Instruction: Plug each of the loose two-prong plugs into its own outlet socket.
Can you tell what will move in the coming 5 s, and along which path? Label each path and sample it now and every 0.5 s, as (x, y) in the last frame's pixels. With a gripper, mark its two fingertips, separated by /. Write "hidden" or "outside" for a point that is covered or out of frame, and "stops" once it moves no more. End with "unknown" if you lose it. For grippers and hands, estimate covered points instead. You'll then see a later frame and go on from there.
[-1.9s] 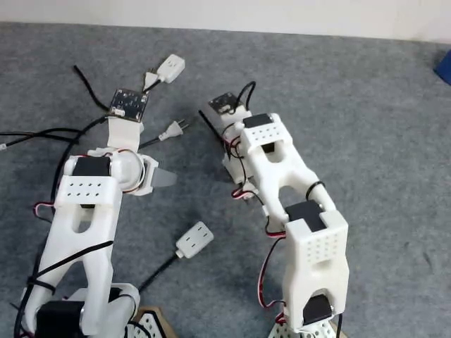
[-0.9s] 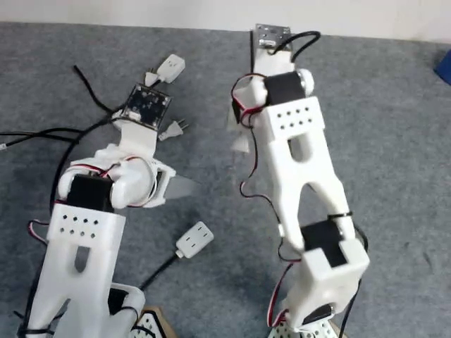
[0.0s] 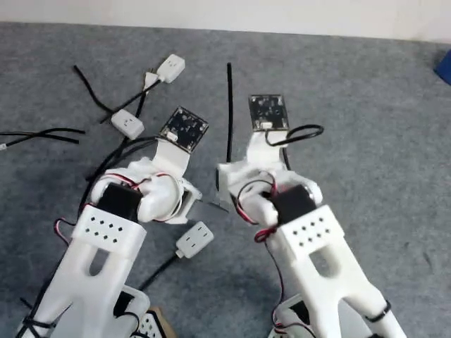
white plug with black cord: (231, 134) (243, 163) (249, 181) (223, 172) (194, 168) (186, 179) (179, 186) (180, 181) (181, 176) (191, 184) (191, 194)
left gripper: (168, 192)/(227, 214) (169, 187)/(221, 209) (157, 178)/(205, 192) (133, 176)/(181, 181) (120, 180)/(167, 182) (118, 180)/(164, 182) stops
right gripper: (230, 185)/(243, 184) (246, 201)/(259, 197) (256, 211)/(268, 206) (236, 202)/(248, 196) (213, 199)/(223, 190) (204, 210)/(215, 201) (198, 218)/(208, 209) (199, 215)/(209, 207) (200, 213)/(210, 205) (206, 220)/(216, 212) (207, 229)/(217, 221)

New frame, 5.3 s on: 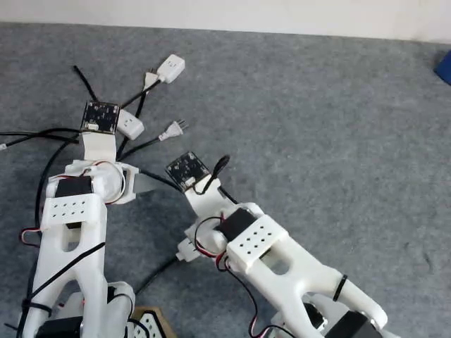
white plug with black cord: (179, 199) (186, 204) (188, 214) (209, 179) (222, 149) (227, 154) (235, 187) (218, 180) (210, 169) (224, 171) (204, 178)
white outlet socket with black cord: (180, 256) (181, 257) (184, 261) (192, 239) (178, 243) (166, 254) (166, 254) (166, 254) (158, 250) (146, 246) (145, 246)
left gripper: (116, 180)/(159, 182) (107, 166)/(153, 166) (105, 161)/(159, 163) (112, 167)/(165, 169) (108, 165)/(160, 167) (94, 142)/(154, 143) (133, 152)/(185, 180) (151, 181)/(185, 225) (128, 174)/(157, 213) (123, 159)/(151, 196) (104, 174)/(136, 200)
right gripper: (202, 231)/(211, 222) (206, 233)/(215, 223) (209, 237)/(218, 227) (228, 210)/(238, 203) (241, 185)/(253, 179) (248, 190)/(260, 183) (258, 217)/(269, 209) (244, 212)/(254, 203) (236, 202)/(247, 193) (246, 203)/(257, 195) (230, 207)/(240, 199)

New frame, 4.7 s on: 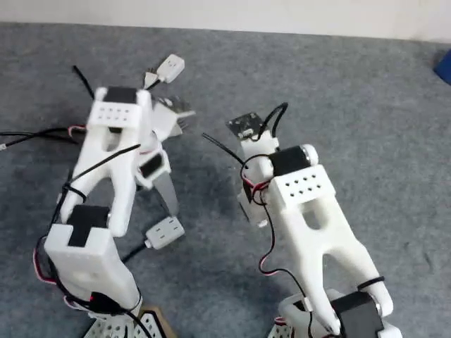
white plug with black cord: (236, 163) (183, 187) (137, 182) (139, 192) (134, 196) (131, 196) (122, 194) (119, 198) (135, 194) (178, 235) (210, 277)
white outlet socket with black cord: (145, 246) (145, 246) (145, 246) (144, 246) (144, 246) (143, 246) (143, 246) (147, 248) (154, 242) (159, 242) (164, 246)
left gripper: (151, 175)/(174, 215) (72, 173)/(111, 191) (46, 195)/(87, 200) (24, 200)/(64, 199) (20, 201)/(58, 199) (16, 203)/(54, 200) (8, 200)/(48, 196) (18, 198)/(57, 196) (63, 188)/(107, 198) (119, 197)/(158, 227) (157, 212)/(186, 251)
right gripper: (254, 198)/(266, 192) (214, 213)/(223, 204) (164, 215)/(173, 206) (165, 222)/(174, 213) (161, 227)/(169, 218) (158, 227)/(166, 218) (151, 227)/(161, 217) (162, 224)/(180, 210) (228, 188)/(250, 180) (268, 199)/(289, 196) (277, 217)/(296, 215)

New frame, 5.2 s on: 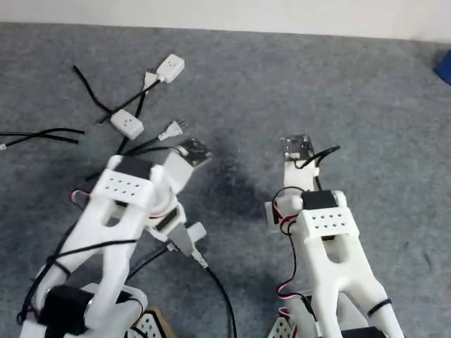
white plug with black cord: (215, 287) (215, 287) (204, 270) (201, 261) (200, 257) (198, 249) (190, 246) (180, 248) (162, 240) (101, 208) (33, 192)
white outlet socket with black cord: (166, 248) (166, 248) (161, 229) (161, 223) (159, 221) (155, 216) (149, 215) (142, 215) (114, 205) (92, 190) hidden
left gripper: (166, 216)/(190, 255) (179, 220)/(193, 255) (164, 192)/(172, 209) (157, 166)/(168, 189) (189, 179)/(205, 214) (195, 181)/(210, 214) (188, 183)/(199, 210) (172, 185)/(179, 204) (141, 178)/(149, 193) (68, 154)/(74, 167) (0, 142)/(0, 154)

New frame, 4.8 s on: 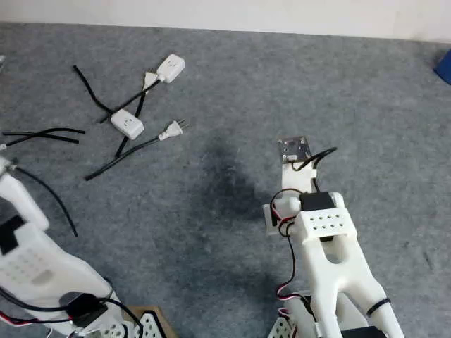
white plug with black cord: (38, 190) (26, 195) (16, 199) stops
white outlet socket with black cord: (113, 109) (113, 109) (113, 109) (113, 109) (113, 109) (113, 109) (113, 111) (120, 115) (140, 113) (150, 111) (177, 172)
white outlet socket with black cord: (151, 83) (151, 83) (151, 83) (151, 83) (151, 83) (151, 83) (151, 83) (160, 89) (197, 115) (218, 140) (218, 140)
white plug with black cord: (139, 109) (139, 109) (139, 109) (139, 109) (139, 109) (139, 109) (139, 109) (140, 112) (163, 124) (179, 131) (179, 131)
left gripper: (0, 142)/(0, 154) outside outside outside (142, 101)/(178, 92) (106, 110)/(134, 96) (118, 119)/(141, 106) (126, 120)/(137, 119) (135, 123)/(145, 134) (122, 128)/(130, 139) (149, 178)/(154, 192)
right gripper: (276, 220)/(294, 218) (276, 220)/(294, 218) (275, 220)/(294, 218) (275, 220)/(293, 218) (275, 220)/(293, 218) (275, 220)/(293, 218) (271, 223)/(290, 219) (271, 223)/(290, 219) (272, 225)/(291, 220) (278, 228)/(296, 222) (285, 232)/(302, 225)

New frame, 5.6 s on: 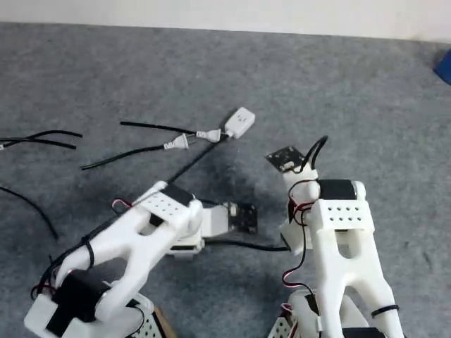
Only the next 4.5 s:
white outlet socket with black cord: (209, 245) (200, 226) (195, 233) stops
white plug with black cord: (144, 151) (144, 151) (144, 151) (144, 151) (144, 151) (144, 151) (144, 151) (145, 150) (154, 149) (215, 158)
left gripper: (183, 238)/(183, 255) (171, 220)/(173, 235) (162, 206)/(165, 244) (138, 151)/(147, 176) (136, 131)/(146, 144) (149, 131)/(159, 147) (162, 129)/(174, 149) (170, 136)/(179, 157) (179, 134)/(184, 142) (242, 151)/(246, 158)
right gripper: (294, 237)/(310, 227) (294, 237)/(310, 227) (293, 237)/(309, 227) (289, 236)/(305, 226) (283, 236)/(299, 226) (282, 237)/(298, 228) (282, 237)/(298, 228) (284, 237)/(300, 228) (292, 237)/(309, 228) (351, 239)/(369, 239)

